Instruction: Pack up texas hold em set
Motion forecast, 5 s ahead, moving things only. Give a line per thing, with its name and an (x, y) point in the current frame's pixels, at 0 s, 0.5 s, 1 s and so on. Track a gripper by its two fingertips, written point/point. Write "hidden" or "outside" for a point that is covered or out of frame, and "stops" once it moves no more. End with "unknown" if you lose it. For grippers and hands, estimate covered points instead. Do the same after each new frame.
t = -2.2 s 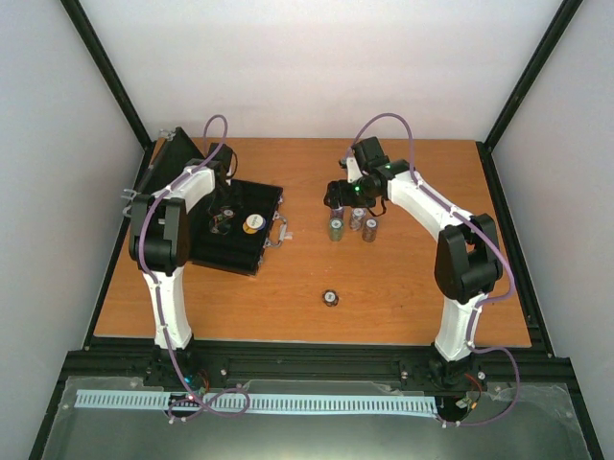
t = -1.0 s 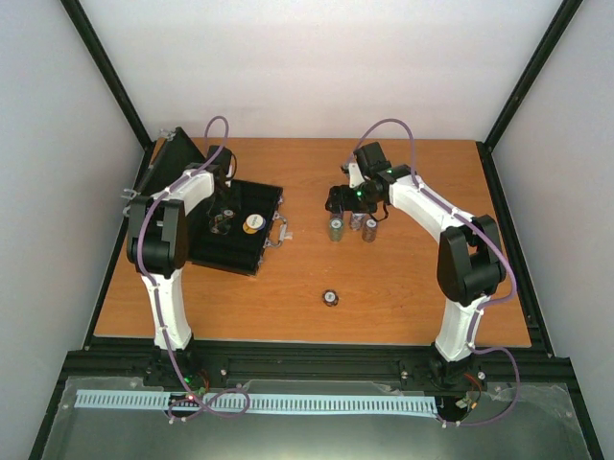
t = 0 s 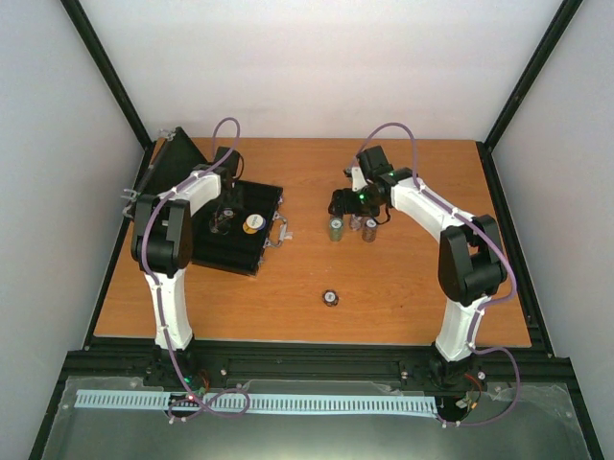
robot's left gripper: (215, 205)/(236, 206) (212, 205)/(234, 205) (208, 207)/(230, 207) (208, 205)/(232, 205) (206, 204)/(231, 203) (201, 203)/(229, 201) (191, 198)/(223, 196) (187, 198)/(220, 197) (188, 195)/(221, 192) (193, 196)/(227, 191) (207, 211)/(231, 207)
robot's right gripper: (330, 211)/(354, 212) (330, 212)/(354, 213) (331, 215)/(354, 216) (332, 218)/(355, 219) (333, 220)/(356, 221) (334, 223)/(357, 224) (334, 224)/(357, 226) (334, 224)/(357, 226) (334, 226)/(358, 228) (334, 225)/(357, 227) (335, 231)/(358, 233)

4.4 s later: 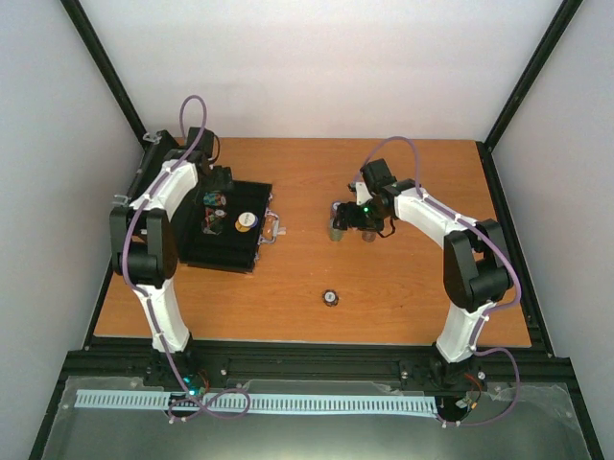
robot's left gripper: (192, 191)/(225, 186) (204, 213)/(230, 209) (212, 212)/(235, 209) (212, 213)/(235, 209) (214, 213)/(232, 210) (218, 209)/(221, 208) (222, 206)/(223, 206) (220, 212)/(227, 210) (224, 211)/(225, 211) (220, 203)/(221, 203) (225, 189)/(226, 188)

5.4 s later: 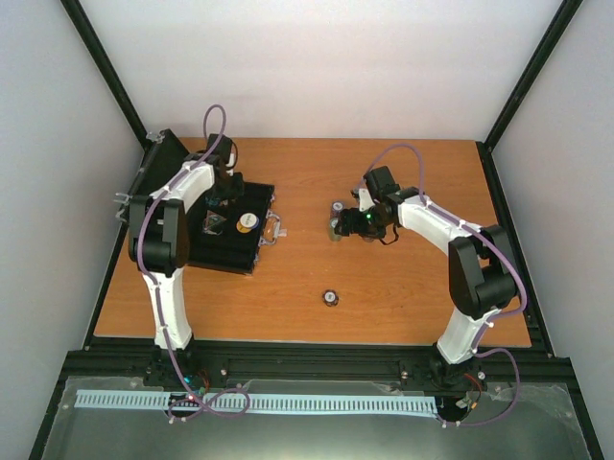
robot's left gripper: (233, 195)/(234, 195) (231, 199)/(232, 199) (225, 200)/(233, 199) (223, 200)/(238, 199) (222, 198)/(236, 197) (219, 197)/(234, 196) (214, 192)/(237, 192) (212, 192)/(236, 193) (214, 195)/(238, 197) (213, 196)/(237, 199) (210, 196)/(233, 200)

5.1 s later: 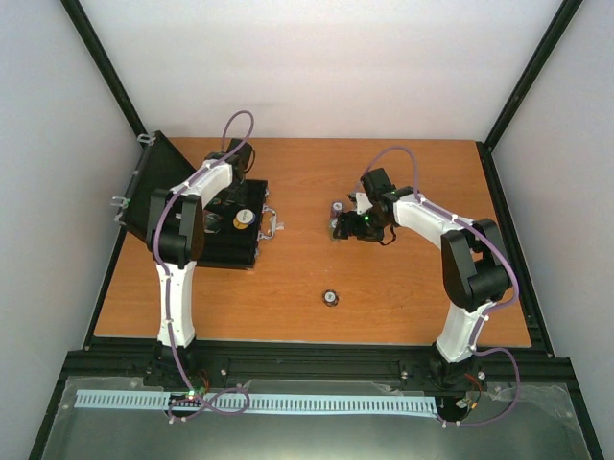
robot's left gripper: (209, 196)/(233, 200) (204, 195)/(227, 200) (210, 195)/(234, 199) (214, 194)/(238, 198) (211, 196)/(236, 202) (207, 194)/(232, 200) (205, 194)/(230, 201) (200, 189)/(226, 196) (196, 189)/(222, 198) (190, 191)/(218, 200) (193, 178)/(226, 183)

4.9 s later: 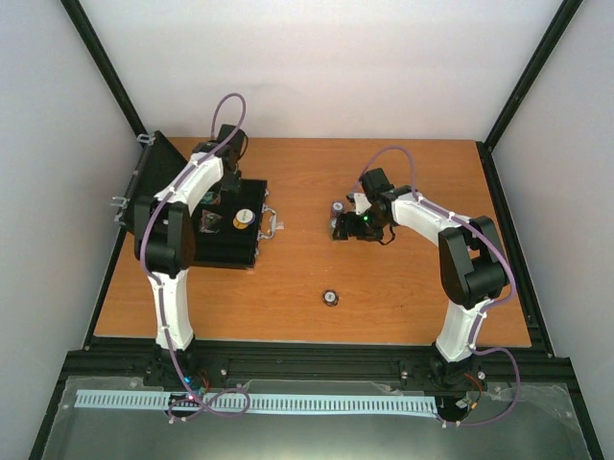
robot's left gripper: (192, 180)/(225, 186) (203, 172)/(238, 173) (202, 173)/(238, 173) (202, 195)/(238, 192) (206, 199)/(241, 196) (208, 203)/(243, 199) (208, 205)/(243, 201) (208, 207)/(243, 204) (208, 208)/(243, 206) (208, 210)/(243, 208) (208, 214)/(243, 211)
robot's right gripper: (334, 237)/(357, 238) (332, 234)/(362, 234) (324, 243)/(354, 236) (329, 295)/(360, 279) (324, 310)/(353, 292) (320, 306)/(344, 291) (323, 308)/(341, 296) (321, 308)/(342, 295) (324, 304)/(338, 296) (325, 303)/(337, 296) (320, 291)/(333, 284)

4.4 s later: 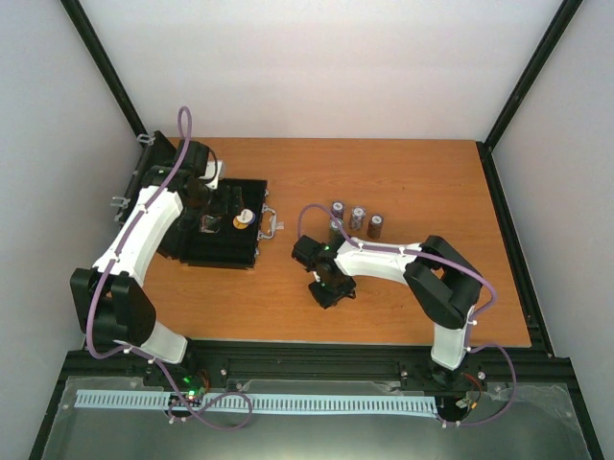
robot's left gripper: (208, 210)/(243, 208) (208, 213)/(243, 211) (215, 221)/(248, 218) (224, 225)/(254, 222) (238, 207)/(265, 204) (245, 204)/(271, 204) (248, 189)/(273, 188) (247, 179)/(272, 178) (257, 165)/(271, 164) (268, 165)/(270, 165) (268, 168)/(270, 168)
robot's right gripper: (325, 303)/(337, 296) (320, 292)/(333, 285) (312, 256)/(326, 253) (290, 216)/(304, 216) (274, 188)/(287, 192) (266, 175)/(277, 181) (262, 175)/(273, 182) (259, 173)/(269, 181) (258, 163)/(268, 171) (260, 164)/(270, 172) (255, 164)/(274, 180)

